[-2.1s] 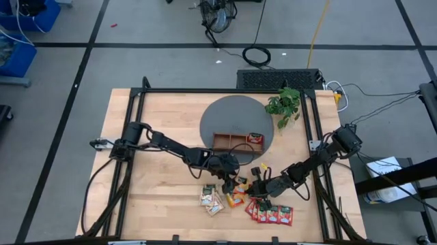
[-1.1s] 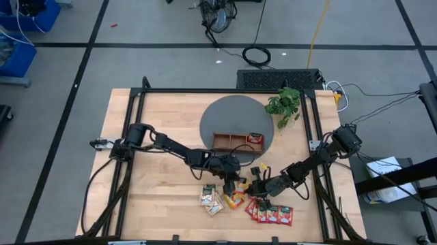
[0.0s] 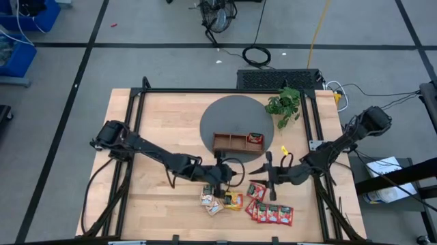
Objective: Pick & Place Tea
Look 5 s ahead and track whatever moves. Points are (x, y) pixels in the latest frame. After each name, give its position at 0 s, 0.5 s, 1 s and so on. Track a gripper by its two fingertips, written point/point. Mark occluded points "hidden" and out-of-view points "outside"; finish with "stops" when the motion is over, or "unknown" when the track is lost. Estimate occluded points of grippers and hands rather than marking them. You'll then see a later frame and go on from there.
yellow tea bag: (240, 174) (242, 173) (243, 172) (242, 173) (240, 171) (239, 153) (237, 142) (237, 140) stops
robot's left gripper: (237, 172)/(237, 172) (238, 173)/(238, 173) (239, 171)/(239, 171) (239, 171)/(239, 172) (230, 169)/(229, 174) (204, 171)/(204, 171) (200, 164)/(200, 167) (201, 164)/(201, 166) (201, 164)/(201, 167) (198, 171)/(198, 173) (198, 173)/(198, 175)
robot's right gripper: (249, 179)/(248, 174) (244, 175)/(245, 163) (242, 175)/(242, 169) (241, 174)/(241, 174) (243, 173)/(243, 173) (240, 153)/(240, 153) (238, 136)/(238, 136) (239, 137)/(239, 137) (238, 134)/(238, 131) (236, 138)/(236, 132) (227, 175)/(226, 174)

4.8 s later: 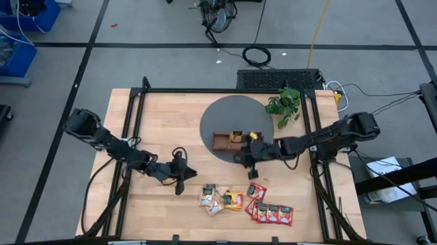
beige tea bag: (208, 195) (208, 195) (208, 195) (208, 195) (208, 195) (210, 195) (212, 191) (215, 184) (217, 176) (219, 173) (221, 171)
beige tea bag: (208, 197) (208, 197) (208, 197) (208, 197) (208, 197) (208, 198) (205, 199) (199, 199) stops
pile of beige tea bags: (214, 204) (214, 204) (214, 204) (214, 204) (214, 204) (214, 206) (213, 211) (212, 216) stops
robot's left gripper: (198, 173)/(198, 175) (198, 175)/(199, 177) (198, 182)/(199, 186) (199, 184)/(202, 194) (202, 185)/(204, 195) (205, 186)/(207, 194) (208, 187)/(208, 187) (209, 180)/(209, 180) (209, 171)/(209, 171) (214, 172)/(214, 172) (215, 169)/(215, 169)
robot's right gripper: (232, 161)/(231, 157) (221, 186)/(221, 186) (217, 193)/(217, 193) (218, 192)/(218, 192) (218, 192)/(218, 192) (218, 192)/(218, 192) (218, 192)/(218, 192) (218, 190)/(218, 190) (217, 176)/(217, 176) (224, 171)/(224, 161) (224, 173)/(224, 165)

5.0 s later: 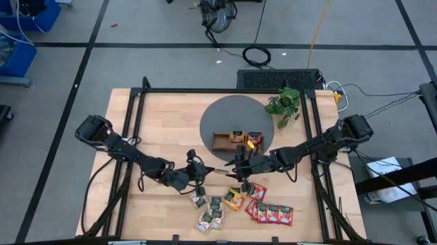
beige tea bag: (221, 171) (220, 169) (220, 167) (222, 150) (222, 139) stops
robot's left gripper: (215, 169)/(215, 169) (216, 168)/(216, 168) (215, 167)/(216, 169) (206, 168)/(207, 171) (199, 177)/(200, 180) (200, 178)/(201, 180) (200, 178)/(201, 180) (200, 178)/(201, 180) (200, 177)/(200, 180) (203, 176)/(204, 179) (219, 176)/(219, 176)
robot's right gripper: (224, 173)/(224, 165) (224, 168)/(224, 167) (223, 163)/(223, 163) (223, 150)/(223, 150) (224, 135)/(224, 135) (224, 134)/(224, 134) (223, 133)/(223, 133) (224, 131)/(225, 128) (222, 134)/(224, 127) (234, 173)/(234, 172) (246, 168)/(246, 168)

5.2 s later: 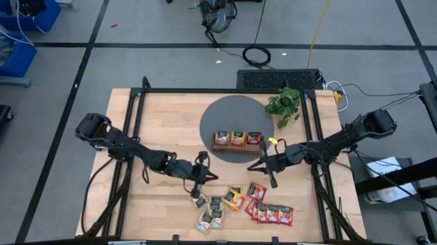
robot's left gripper: (219, 177)/(219, 178) (217, 184)/(217, 185) (215, 193)/(214, 193) (221, 190)/(221, 191) (233, 196)/(233, 197) (257, 206)/(256, 211) (258, 198)/(258, 205) (256, 197)/(257, 204) stops
robot's right gripper: (246, 169)/(246, 169) (247, 174)/(247, 174) (249, 178)/(249, 178) (249, 178)/(249, 178) (254, 188)/(254, 188) (273, 216)/(273, 216) (263, 225)/(263, 225) (261, 220)/(261, 220) (260, 216)/(260, 216) stops

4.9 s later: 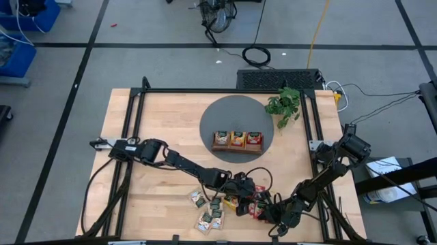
red tea bag: (262, 209) (262, 208) (263, 203) (262, 198) (259, 194) (258, 192) (257, 191) (257, 191) (254, 191) (253, 188) (252, 173)
robot's left gripper: (253, 195)/(253, 202) (255, 198)/(255, 204) (257, 198)/(257, 198) (255, 192)/(255, 192) (252, 196)/(252, 196) (251, 193)/(251, 193) (251, 191)/(251, 192) (250, 192)/(250, 193) (224, 189)/(224, 194) (205, 175)/(205, 175) (204, 168)/(204, 170)
robot's right gripper: (260, 214)/(260, 214) (261, 212)/(261, 212) (259, 212)/(259, 212) (262, 212)/(262, 212) (261, 205)/(260, 200) (256, 198)/(255, 187) (253, 195)/(253, 189) (253, 192)/(253, 192) (255, 192)/(255, 192) (254, 189)/(254, 189) (251, 174)/(251, 174)

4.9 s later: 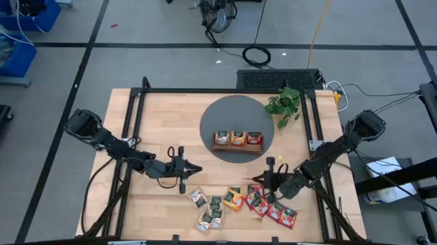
red tea bag: (251, 179) (257, 150) (254, 137) stops
robot's left gripper: (204, 169)/(204, 170) (204, 166)/(204, 168) (206, 159)/(206, 161) (206, 155)/(207, 157) (206, 155)/(207, 157) (206, 155)/(207, 157) (206, 155)/(207, 157) (206, 155)/(207, 157) (218, 174)/(218, 176) (225, 188)/(225, 190) (224, 186)/(224, 188)
robot's right gripper: (252, 178)/(252, 178) (258, 149)/(258, 149) (256, 137)/(256, 137) (256, 138)/(256, 138) (257, 139)/(257, 139) (257, 139)/(257, 139) (256, 137)/(256, 135) (255, 130)/(256, 126) (252, 171)/(251, 169) (251, 193)/(251, 193) (233, 203)/(233, 203)

